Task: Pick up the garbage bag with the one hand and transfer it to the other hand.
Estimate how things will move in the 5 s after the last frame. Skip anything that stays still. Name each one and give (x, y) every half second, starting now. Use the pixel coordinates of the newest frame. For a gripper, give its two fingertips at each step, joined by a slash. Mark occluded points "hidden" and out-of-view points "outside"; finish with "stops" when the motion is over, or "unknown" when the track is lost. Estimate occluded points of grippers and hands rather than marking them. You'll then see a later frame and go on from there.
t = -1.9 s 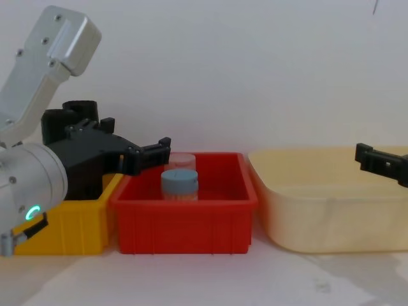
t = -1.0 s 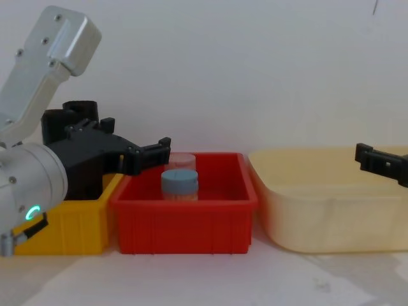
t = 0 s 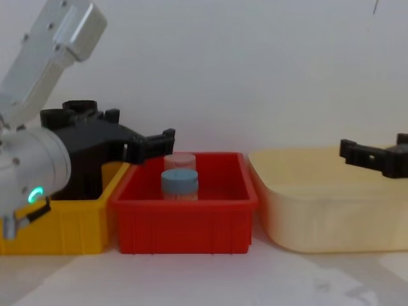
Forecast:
left gripper: (170, 141)/(113, 120) (126, 115)/(69, 96) (82, 90)/(24, 72) (36, 99)/(0, 96) (50, 117)/(3, 114) (62, 125)/(18, 121) (73, 133)/(32, 127) (81, 134)/(41, 129) (85, 133)/(44, 129) stops
right gripper: (344, 149)/(402, 143) (301, 120)/(341, 116) (257, 90)/(280, 89) (221, 95)/(234, 94) (200, 113)/(210, 112) (190, 124)/(198, 122) (180, 135)/(187, 132) (174, 145)/(180, 141) (168, 157)/(175, 153) (162, 169)/(169, 164) (158, 176)/(166, 169)

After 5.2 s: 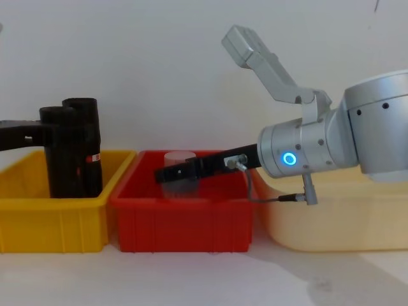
black garbage bag roll: (65, 168) (65, 168) (66, 166) (66, 166) (69, 147) (80, 101) (119, 53) (183, 42) (249, 37) (263, 51) (274, 64)
toothpick jar with blue lid: (180, 200) (178, 200) (178, 200) (178, 200) (174, 184) (179, 138) (219, 81) (283, 73) (332, 93) (343, 141) (352, 180)
left gripper: (86, 133)/(45, 129) (85, 133)/(47, 129) (78, 133)/(58, 131) (78, 133)/(58, 131) (80, 115)/(60, 113) (91, 66)/(72, 66) (129, 12)/(112, 15) (192, 0)/(178, 1) (258, 0)/(247, 0) (274, 13)/(263, 15) (288, 24)/(277, 27)
right gripper: (157, 177)/(165, 170) (161, 177)/(166, 173) (161, 177)/(165, 173) (161, 177)/(165, 173) (157, 159)/(162, 156) (162, 109)/(167, 107) (203, 48)/(210, 48) (268, 39)/(277, 39) (318, 61)/(330, 61) (332, 73)/(355, 71) (341, 81)/(372, 79)

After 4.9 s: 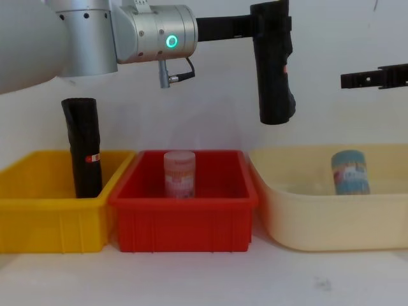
left gripper: (288, 24)/(277, 26) (289, 28)/(278, 31) (289, 30)/(278, 32) (289, 31)/(278, 33) (289, 31)/(278, 33) (289, 31)/(278, 33) (289, 31)/(278, 33) (289, 31)/(278, 33) (289, 31)/(278, 33) (290, 30)/(277, 33) (295, 30)/(273, 33)
right gripper: (344, 82)/(375, 80) (331, 78)/(360, 76) (284, 66)/(307, 64) (256, 68)/(277, 66) (259, 71)/(279, 68) (260, 73)/(279, 71) (253, 77)/(271, 75) (247, 78)/(262, 76) (248, 77)/(259, 75) (250, 76)/(257, 75) (253, 73)/(261, 72)

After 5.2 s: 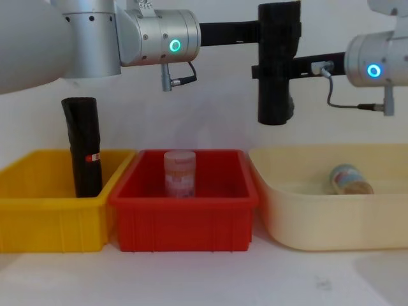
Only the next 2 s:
black garbage bag roll: (277, 62) (322, 52) (355, 112) (342, 172) (312, 198)
toothpick jar with blue lid: (351, 182) (352, 182) (354, 182) (360, 182) (365, 180)
right gripper: (254, 72)/(262, 71) (300, 63)/(310, 62) (330, 63)/(351, 61) (339, 66)/(368, 61) (341, 66)/(372, 62)

